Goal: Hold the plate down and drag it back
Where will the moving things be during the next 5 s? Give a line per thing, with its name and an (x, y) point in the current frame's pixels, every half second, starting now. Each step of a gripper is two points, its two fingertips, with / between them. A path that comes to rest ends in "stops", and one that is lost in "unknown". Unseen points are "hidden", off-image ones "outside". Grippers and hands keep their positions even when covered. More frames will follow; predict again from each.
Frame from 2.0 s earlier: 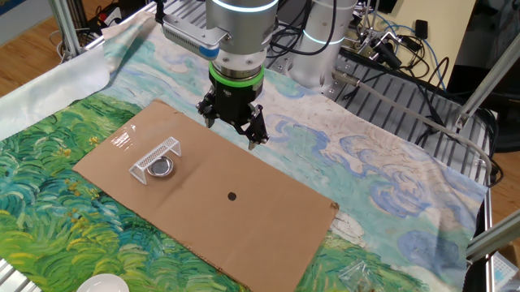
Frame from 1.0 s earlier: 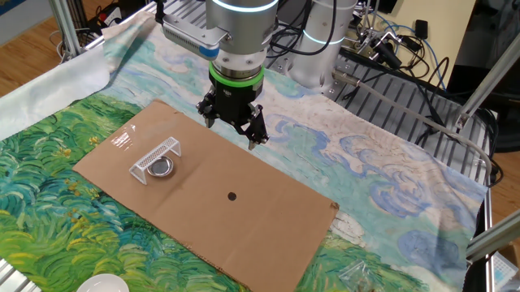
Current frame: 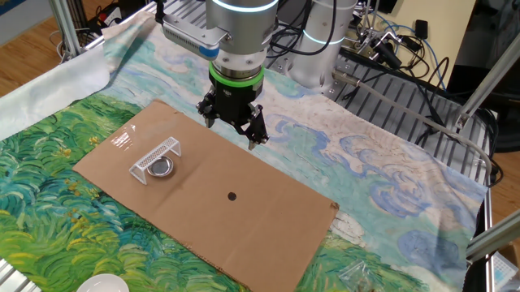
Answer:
gripper: (253, 144)/(213, 123) (251, 145)/(215, 124) (243, 143)/(223, 130) (233, 139)/(233, 139) (233, 142)/(233, 142) (232, 147)/(232, 147) (226, 153)/(226, 153) (220, 157)/(220, 157) (215, 162)/(215, 162) (213, 168)/(213, 168) (206, 176)/(206, 176)

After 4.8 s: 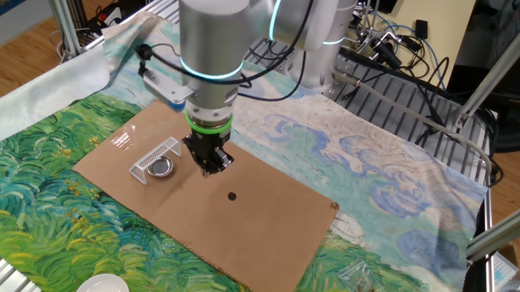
gripper: (209, 173)/(209, 173) (203, 178)/(203, 178) (198, 184)/(198, 184) (196, 185)/(196, 185) (196, 185)/(196, 185) (196, 185)/(196, 185) (196, 186)/(196, 186) (196, 186)/(196, 186) (191, 185)/(191, 185) (188, 186)/(188, 186) (184, 186)/(184, 186)

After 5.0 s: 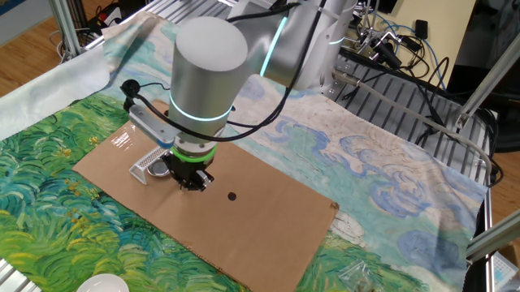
gripper: (184, 186)/(184, 186) (185, 186)/(185, 186) (185, 186)/(185, 186) (185, 187)/(185, 187) (181, 184)/(181, 184) (173, 177)/(173, 177) (169, 174)/(169, 174) (167, 171)/(167, 171) stops

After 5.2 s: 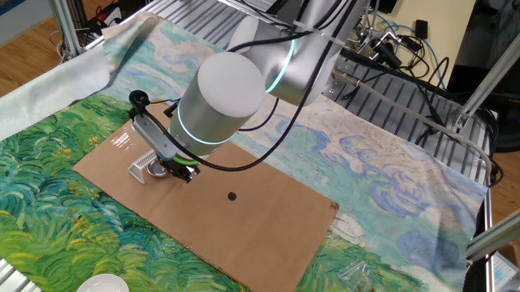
small round metal plate: (160, 167) (160, 167) (160, 167) (161, 167) (161, 168) (162, 168) (165, 169) (170, 170) (175, 171) (182, 173) (188, 176)
gripper: (166, 167)/(166, 167) (166, 167)/(166, 167) (166, 167)/(166, 167) (166, 168)/(166, 168) (166, 168)/(166, 168) (168, 169)/(168, 169) (171, 169)/(171, 169) (175, 172)/(175, 172) (182, 171)/(182, 171) (189, 175)/(189, 175) (196, 179)/(196, 179)

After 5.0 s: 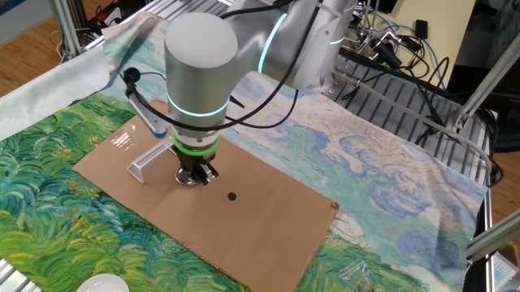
small round metal plate: (188, 176) (191, 178) (193, 179) (193, 179) (193, 179) (194, 180) (194, 180) (195, 181) (197, 182) (204, 185) (213, 188)
gripper: (196, 179)/(196, 179) (200, 181)/(200, 181) (200, 182)/(200, 182) (199, 183)/(199, 183) (200, 181)/(200, 181) (200, 182)/(200, 182) (200, 182)/(200, 182) (201, 182)/(201, 182) (205, 184)/(205, 184) (214, 189)/(214, 189) (222, 191)/(222, 191)

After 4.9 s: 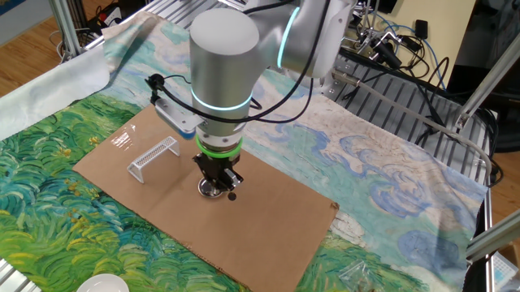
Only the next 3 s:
small round metal plate: (211, 187) (219, 191) (225, 195) stops
gripper: (218, 190)/(218, 190) (225, 193)/(225, 193) (232, 198)/(232, 198) (234, 201)/(234, 201) (230, 197)/(230, 197) (225, 185)/(225, 185) (209, 180)/(209, 180)

